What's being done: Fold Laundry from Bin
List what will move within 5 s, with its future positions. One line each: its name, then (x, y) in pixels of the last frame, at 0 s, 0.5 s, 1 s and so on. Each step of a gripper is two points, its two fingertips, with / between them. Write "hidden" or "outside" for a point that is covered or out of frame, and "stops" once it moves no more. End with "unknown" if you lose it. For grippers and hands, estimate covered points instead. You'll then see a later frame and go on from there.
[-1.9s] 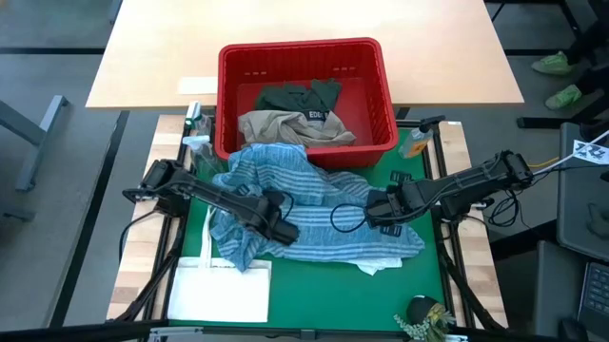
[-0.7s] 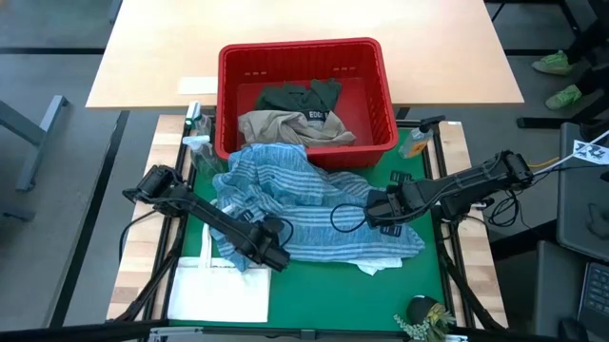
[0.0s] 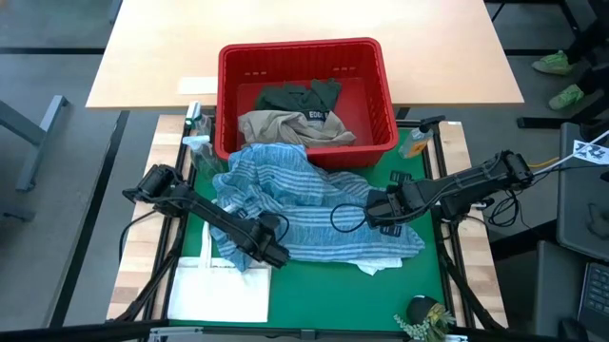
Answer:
robot's left gripper: (256, 229)/(261, 234) (261, 227)/(266, 232) (252, 221)/(252, 222) (236, 205)/(236, 205) (221, 192)/(221, 192) (212, 185)/(213, 186) (218, 192)/(222, 195) (216, 205)/(220, 208) (207, 220)/(212, 222) (207, 230)/(212, 232) (208, 231)/(214, 232)
robot's right gripper: (387, 206)/(389, 197) (386, 206)/(388, 197) (387, 208)/(389, 199) (387, 209)/(389, 200) (387, 209)/(389, 200) (387, 209)/(389, 200) (391, 208)/(393, 199) (395, 210)/(397, 200) (399, 244)/(400, 233) (388, 249)/(389, 239) (392, 256)/(393, 246)

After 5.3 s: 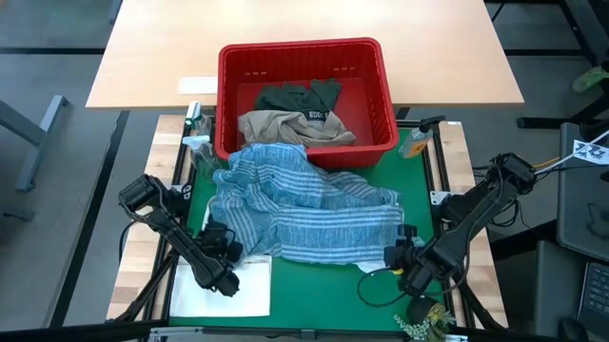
robot's left gripper: (209, 232)/(214, 233) (211, 233)/(217, 235) (238, 252)/(242, 256) (247, 251)/(253, 259) (254, 255)/(260, 266) (250, 246)/(257, 256) (250, 245)/(257, 254) (252, 248)/(256, 253) (253, 248)/(257, 252) (253, 248)/(257, 252) (249, 252)/(250, 252)

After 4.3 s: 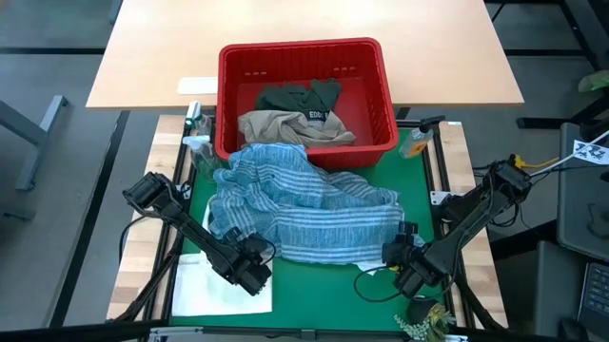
blue striped shirt: (301, 210) (301, 210) (301, 211) (302, 211) (302, 211) (303, 213) (307, 223) (310, 234) (313, 246) (314, 250) (314, 251)
robot's left gripper: (253, 248)/(257, 252) (254, 251)/(255, 254) (253, 254)/(253, 255) (251, 248)/(258, 257) (251, 240)/(258, 248) (255, 249)/(255, 250) (248, 256)/(248, 256) (237, 290)/(237, 290) (240, 300)/(242, 302) (241, 294)/(246, 304) (276, 248)/(282, 257)
robot's right gripper: (391, 253)/(392, 243) (395, 251)/(395, 250) (396, 255)/(396, 255) (397, 255)/(397, 255) (397, 255)/(397, 255) (397, 255)/(397, 255) (403, 264)/(403, 264) (415, 303)/(415, 303) (412, 307)/(412, 307) (412, 310)/(411, 302) (411, 274)/(409, 263)

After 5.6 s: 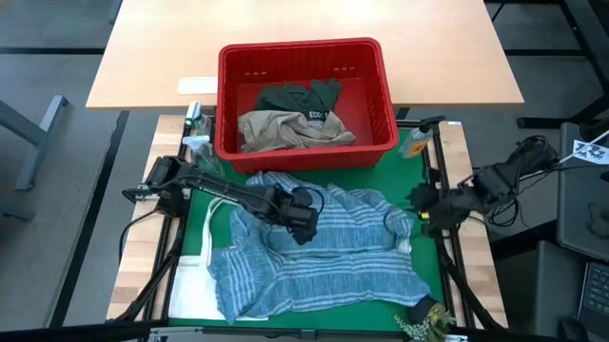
robot's left gripper: (295, 209)/(301, 217) (288, 196)/(296, 202) (291, 185)/(299, 189) (293, 187)/(294, 188) (319, 190)/(319, 190) (309, 182)/(309, 182) (280, 207)/(280, 208) (270, 219)/(274, 225) (294, 198)/(304, 205) (297, 190)/(307, 195) (291, 196)/(301, 200)
robot's right gripper: (405, 210)/(405, 200) (398, 201)/(400, 192) (396, 203)/(398, 195) (396, 203)/(398, 195) (393, 202)/(394, 193) (376, 199)/(378, 189) (369, 211)/(370, 202) stops

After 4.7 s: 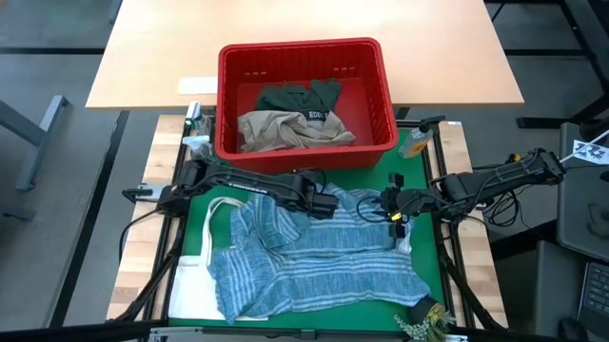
robot's left gripper: (294, 193)/(304, 198) (292, 200)/(297, 203) (309, 208)/(309, 208) (322, 238)/(322, 239) (295, 278)/(295, 278) (285, 279)/(285, 279) (285, 279)/(285, 279) (285, 279)/(285, 279) (285, 280)/(285, 280) (286, 279)/(286, 279) (282, 255)/(282, 255)
robot's right gripper: (372, 212)/(372, 203) (373, 212)/(373, 203) (369, 210)/(370, 201) (364, 204)/(365, 194) (364, 205)/(364, 195) (359, 202)/(359, 193) (361, 196)/(359, 188) (362, 193)/(361, 185) (362, 198)/(361, 192) (361, 190)/(361, 190) (372, 181)/(372, 181)

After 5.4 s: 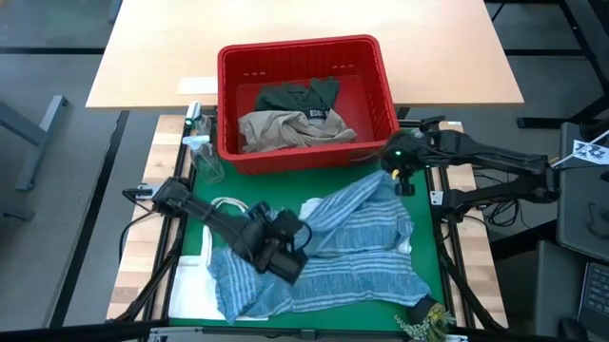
blue striped shirt: (321, 254) (321, 247) (321, 241) (322, 240) (320, 246) (320, 251) (320, 254) stops
robot's left gripper: (289, 229)/(289, 229) (293, 175)/(293, 175) (290, 158)/(290, 158) (292, 168)/(292, 168) (291, 201)/(291, 201) (285, 231)/(285, 231) (287, 250)/(287, 250) (286, 260)/(286, 260) (285, 263)/(285, 263) (287, 264)/(287, 264) (284, 272)/(284, 272)
robot's right gripper: (389, 169)/(389, 168) (408, 148)/(408, 148) (414, 150)/(414, 150) (415, 156)/(415, 156) (420, 184)/(420, 184) (434, 197)/(434, 197) (433, 213)/(433, 213) (429, 215)/(429, 215) (420, 212)/(420, 212) (408, 229)/(408, 229) (427, 260)/(427, 260)

